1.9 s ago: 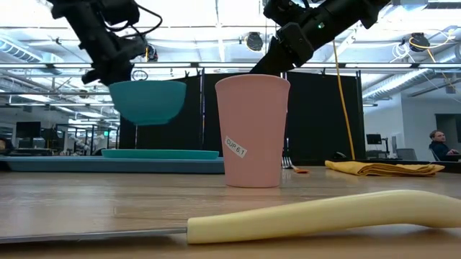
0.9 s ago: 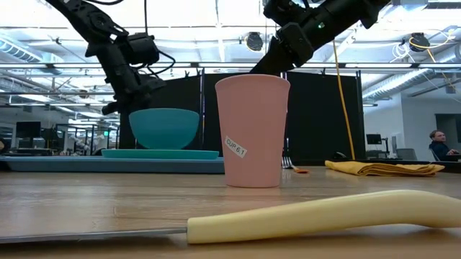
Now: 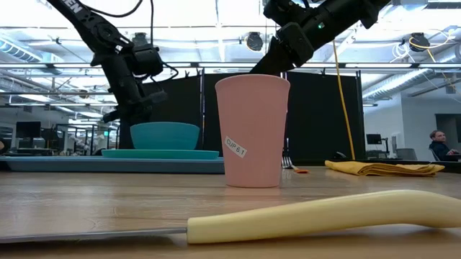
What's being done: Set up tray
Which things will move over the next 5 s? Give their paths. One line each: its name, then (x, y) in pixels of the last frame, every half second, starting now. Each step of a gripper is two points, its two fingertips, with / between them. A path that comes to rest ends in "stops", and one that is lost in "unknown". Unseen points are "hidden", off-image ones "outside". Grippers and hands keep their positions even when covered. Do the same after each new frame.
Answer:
robot's left gripper: (148, 142)/(148, 142) (147, 141)/(147, 141) (146, 140)/(147, 139) (145, 140)/(150, 138) (150, 94)/(155, 90) (143, 37)/(145, 31) (133, 28)/(134, 21) (123, 22)/(122, 13) (122, 24)/(121, 15) stops
robot's right gripper: (245, 80)/(246, 80) (245, 80)/(246, 80) (245, 80)/(246, 80) (245, 80)/(246, 80) (246, 81)/(247, 81) (247, 79)/(246, 80) (255, 65)/(249, 67) (276, 38)/(263, 46) (303, 32)/(281, 40) (288, 56)/(268, 62) (285, 83)/(266, 86)

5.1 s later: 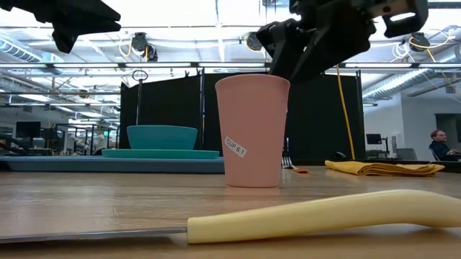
pink cup: (253, 129) (253, 129) (252, 129) (238, 108) (224, 88) (222, 76) (221, 82) (218, 99) (221, 119) (222, 131) (223, 137)
robot's left gripper: (121, 27)/(120, 18) (121, 27)/(120, 18) (121, 28)/(120, 19) (122, 35)/(122, 27) (123, 41)/(123, 34) (124, 48)/(125, 41) stops
robot's right gripper: (286, 83)/(266, 86) (278, 95)/(259, 97) (268, 97)/(261, 98) (253, 85)/(253, 85) (224, 59)/(224, 59) (225, 58)/(225, 58) (223, 64)/(223, 64) (216, 86)/(216, 86) (219, 107)/(219, 107) (218, 116)/(218, 116) (217, 119)/(217, 119)

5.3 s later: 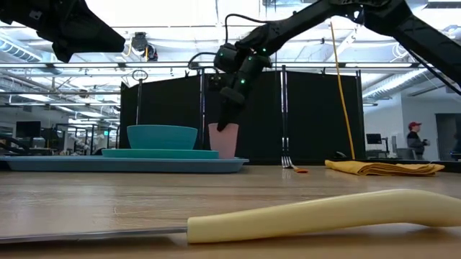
robot's left gripper: (124, 48)/(125, 42) (124, 49)/(125, 43) (124, 49)/(125, 43) (123, 53)/(123, 47) (123, 53)/(123, 47) (123, 61)/(124, 55) stops
robot's right gripper: (219, 132)/(219, 132) (219, 134)/(219, 134) (219, 135)/(220, 135) (215, 130)/(215, 130) (214, 106)/(216, 105) (220, 86)/(221, 86) (251, 95)/(251, 95) (296, 126)/(296, 125) (346, 152)/(344, 152) (366, 163)/(362, 161) (376, 177)/(370, 173)

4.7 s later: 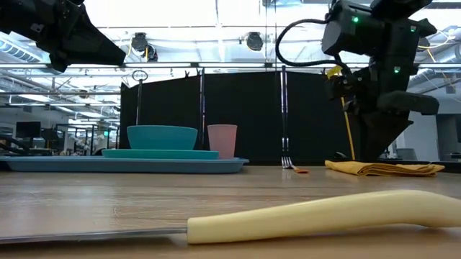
yellow cloth napkin: (383, 168) (383, 168) (382, 168) (381, 167) (383, 160) (379, 153) (360, 126) (341, 99) (344, 94) (341, 95) (334, 98)
robot's left gripper: (124, 62)/(125, 56) (124, 62)/(125, 56) (124, 62)/(125, 56) (124, 62)/(126, 56) (126, 64)/(128, 58) (128, 67)/(130, 62) (143, 25)/(138, 16) (195, 49)/(191, 44) (246, 26)/(244, 11) (282, 12)/outside (297, 16)/outside
robot's right gripper: (368, 165)/(362, 163) (375, 179)/(368, 174) (384, 195)/(380, 191) (369, 189)/(369, 189) (360, 162)/(360, 162) (349, 147)/(349, 147) (336, 90)/(336, 90) (327, 34)/(327, 34) (331, 20)/(331, 20) (327, 21)/(327, 21) (322, 28)/(322, 28)

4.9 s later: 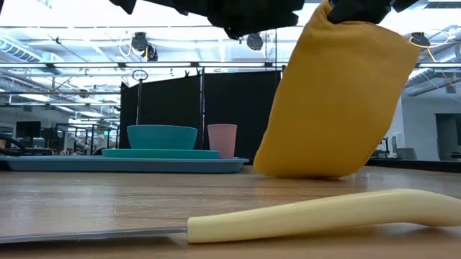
yellow cloth napkin: (335, 99) (328, 96) (325, 94) (323, 92) (320, 90) (316, 93) (313, 94) (308, 92) (237, 60) (175, 62) (124, 60)
robot's left gripper: (293, 18)/(296, 3) (301, 17)/outside (300, 21)/(303, 2) (301, 19)/(302, 8) (302, 10)/(302, 9) (301, 15)/(301, 14) (299, 18)/(299, 18) (298, 6)/(298, 6) outside outside outside
robot's right gripper: (322, 25)/(322, 25) (315, 20)/(315, 20) (311, 14)/(311, 15) (309, 10)/(309, 11) (307, 4)/(306, 4) (307, 2)/(300, 12) outside/(300, 21) (304, 36)/(295, 49) (302, 54)/(294, 64) (308, 78)/(299, 87) (309, 80)/(300, 88)

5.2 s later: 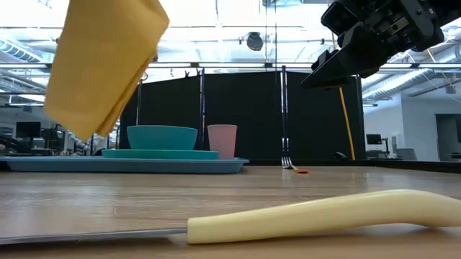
yellow cloth napkin: (105, 56) (86, 62) (87, 75) (82, 106) (69, 129) (67, 133) (69, 133) (71, 135) (74, 141) stops
robot's left gripper: outside outside (96, 4)/(96, 4) (99, 51)/(99, 51) (84, 80)/(84, 80) (83, 84)/(83, 84) (84, 83)/(85, 84) (92, 95)/(92, 95) (97, 113)/(97, 113) (97, 118)/(97, 119) (101, 118)/(102, 118)
robot's right gripper: (309, 80)/(299, 88) (307, 81)/(298, 89) (307, 81)/(298, 88) (306, 78)/(297, 86) (305, 77)/(296, 84) (302, 76)/(294, 83) (301, 73)/(292, 81) stops

